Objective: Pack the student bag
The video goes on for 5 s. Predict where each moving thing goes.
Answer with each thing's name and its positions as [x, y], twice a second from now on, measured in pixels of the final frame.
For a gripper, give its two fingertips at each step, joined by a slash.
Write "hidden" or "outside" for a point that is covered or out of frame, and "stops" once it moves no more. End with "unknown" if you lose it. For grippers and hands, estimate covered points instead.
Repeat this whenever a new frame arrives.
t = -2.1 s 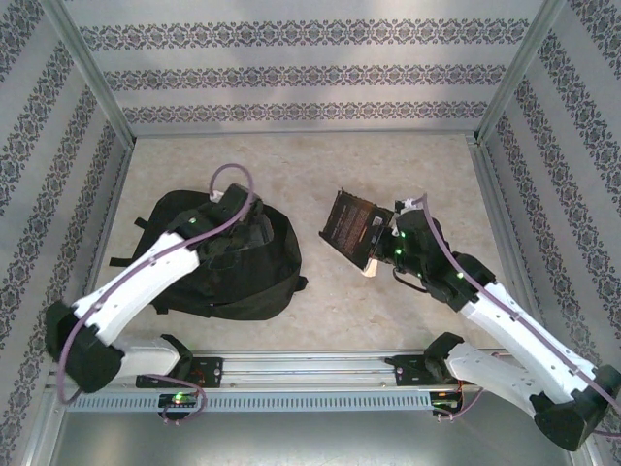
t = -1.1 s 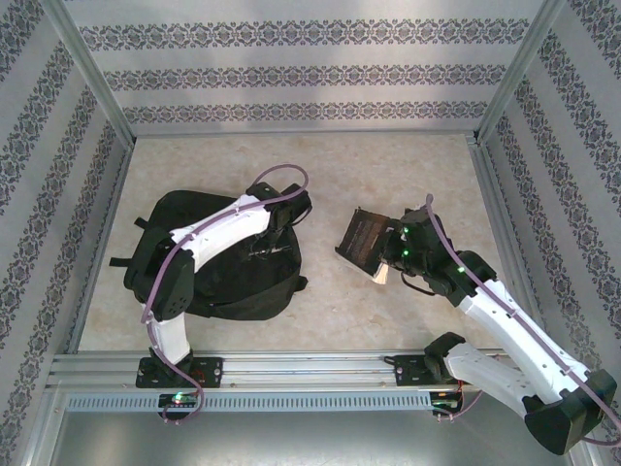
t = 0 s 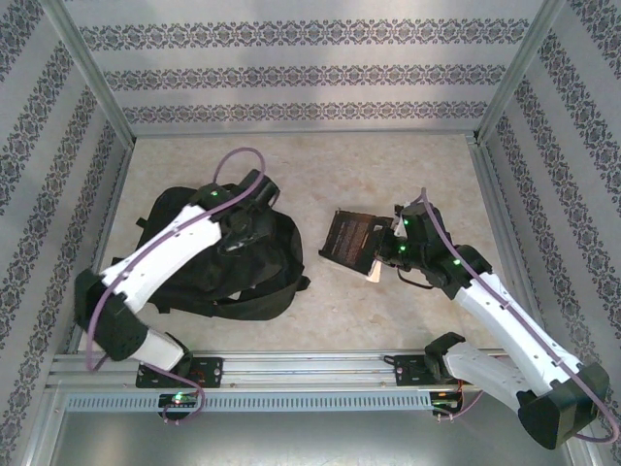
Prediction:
dark-covered paperback book: [355, 244] [324, 237] [308, 229] [295, 222] [290, 221] [292, 224] [293, 238] [279, 249] [255, 247] [222, 243] [225, 244]
robot's left gripper: [247, 236]/[248, 236] [243, 237]/[243, 237] [244, 227]/[262, 217] [235, 228]/[262, 224] [217, 234]/[244, 234] [240, 236]/[242, 236] [225, 214]/[226, 214] [227, 213]/[228, 213] [237, 207]/[238, 207] [242, 204]/[244, 204] [244, 204]/[246, 204]
robot's right gripper: [366, 243]/[369, 245] [339, 235]/[341, 237] [317, 225]/[318, 228] [311, 218]/[312, 221] [308, 217]/[309, 220] [308, 219]/[309, 222] [319, 243]/[321, 246] [297, 245]/[299, 248] [268, 241]/[270, 243] [230, 240]/[232, 242] [219, 241]/[228, 248]

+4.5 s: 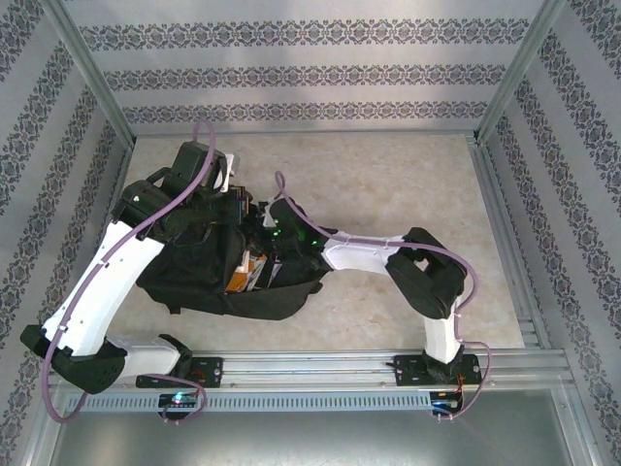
robot's left gripper: [242, 204]/[244, 204] [244, 204]/[246, 204] [242, 207]/[243, 207] [243, 208]/[245, 208] [253, 217]/[254, 217] [257, 218]/[265, 216] [230, 214]/[252, 206] [180, 272]/[207, 255] [148, 288]/[174, 266] [147, 294]/[172, 272] [148, 298]/[173, 276]
robot's right gripper: [231, 240]/[233, 242] [219, 241]/[228, 248] [248, 233]/[259, 241] [250, 242]/[251, 242] [285, 241]/[294, 245] [285, 255]/[293, 253] [252, 283]/[260, 269] [239, 312]/[243, 289] [213, 321]/[215, 295] [209, 320]/[210, 298] [210, 306]/[210, 306]

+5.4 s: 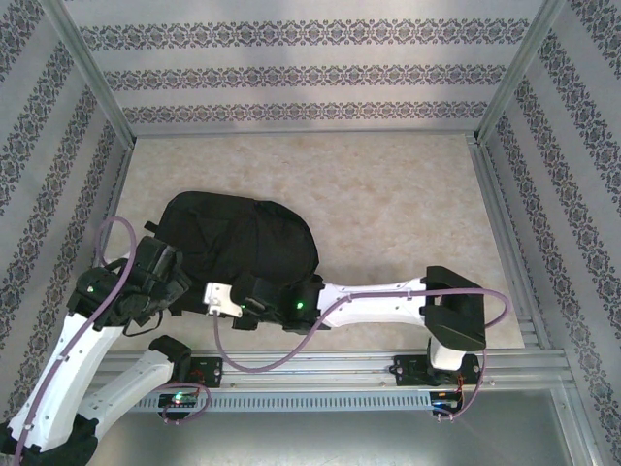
black backpack: [232, 255] [232, 255] [232, 255] [233, 255] [236, 252] [244, 244] [249, 238] stops
robot's left gripper: [151, 303]/[178, 282] [169, 306]/[193, 284] [177, 298]/[191, 286] [186, 292]/[187, 290] [186, 280]/[188, 279] [192, 238]/[216, 228] [204, 290]/[216, 279] [218, 288]/[227, 279] [224, 285]/[232, 277] [231, 291]/[237, 284] [231, 284]/[232, 283]
robot's right gripper: [225, 301]/[225, 300] [241, 298]/[241, 297] [253, 296]/[254, 295] [284, 288]/[284, 287] [301, 285]/[301, 284] [274, 296]/[275, 295] [261, 296]/[261, 295] [261, 296]/[261, 296] [262, 297]/[262, 296] [267, 299]/[267, 299] [286, 293]/[287, 292]

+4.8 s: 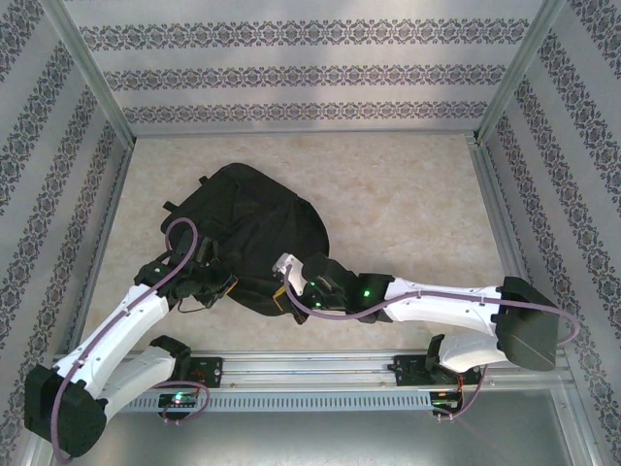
black backpack: [248, 238] [247, 238] [244, 238] [240, 239] [236, 239] [236, 239] [236, 239] [236, 239] [236, 239] [236, 238] [238, 232]
robot's left gripper: [233, 283]/[233, 283] [227, 283]/[227, 283] [214, 279]/[214, 279] [191, 247]/[205, 241] [197, 293]/[209, 282] [207, 301]/[218, 290] [215, 293]/[224, 284] [216, 297]/[218, 296] [211, 298]/[212, 298] [206, 298]/[206, 298] [196, 272]/[196, 272]
robot's right gripper: [276, 298]/[276, 298] [300, 282]/[301, 281] [309, 276]/[309, 275] [254, 292]/[254, 292] [249, 283]/[250, 283] [254, 283]/[254, 282] [255, 283]/[256, 283] [260, 284]/[260, 284] [291, 282]/[291, 282] [306, 262]/[307, 262] [296, 283]/[296, 282]

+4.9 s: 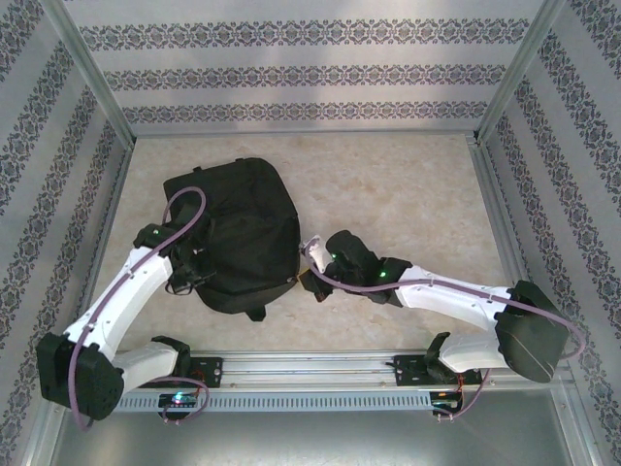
black backpack: [236, 234] [247, 222] [251, 217] [250, 217] [250, 217] [250, 217] [250, 217] [250, 216] [255, 216] [259, 216] [278, 230]
robot's left gripper: [200, 279]/[200, 279] [194, 248]/[197, 247] [188, 236]/[202, 230] [206, 278]/[215, 269] [209, 281]/[219, 271] [217, 276]/[218, 275] [215, 276]/[215, 275] [214, 277]/[214, 277] [215, 278]/[216, 277] [231, 279]/[231, 279] [264, 295]/[265, 295]
robot's right gripper: [300, 277]/[300, 277] [263, 284]/[263, 283] [253, 265]/[254, 265] [258, 262]/[258, 261] [262, 265]/[263, 265] [267, 266]/[267, 265] [285, 257]/[286, 257] [299, 244]/[300, 244] [317, 224]/[317, 224] [324, 218]/[324, 218] [354, 231]/[354, 231]

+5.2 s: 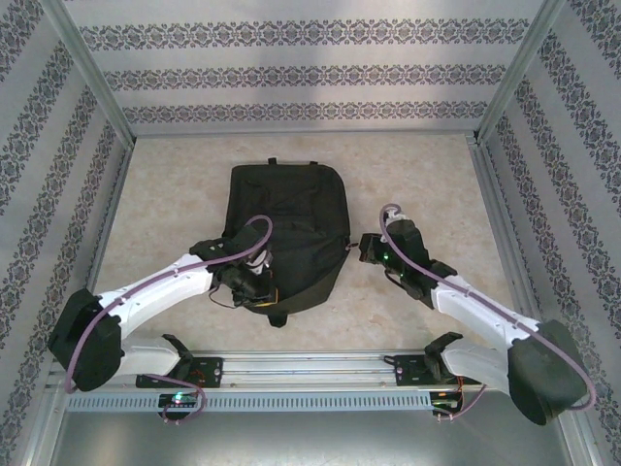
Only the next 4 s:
robot's left gripper: [273, 302]/[273, 302] [264, 285]/[295, 285] [199, 223]/[239, 226] [153, 240]/[191, 237] [154, 248]/[188, 237] [171, 224]/[204, 218] stops
robot's right gripper: [363, 238]/[364, 238] [368, 224]/[398, 231] [386, 216]/[421, 220] [404, 221]/[440, 224] [409, 215]/[442, 219] [408, 213]/[441, 217] [408, 216]/[442, 219] [415, 212]/[448, 218] [411, 209]/[444, 213]

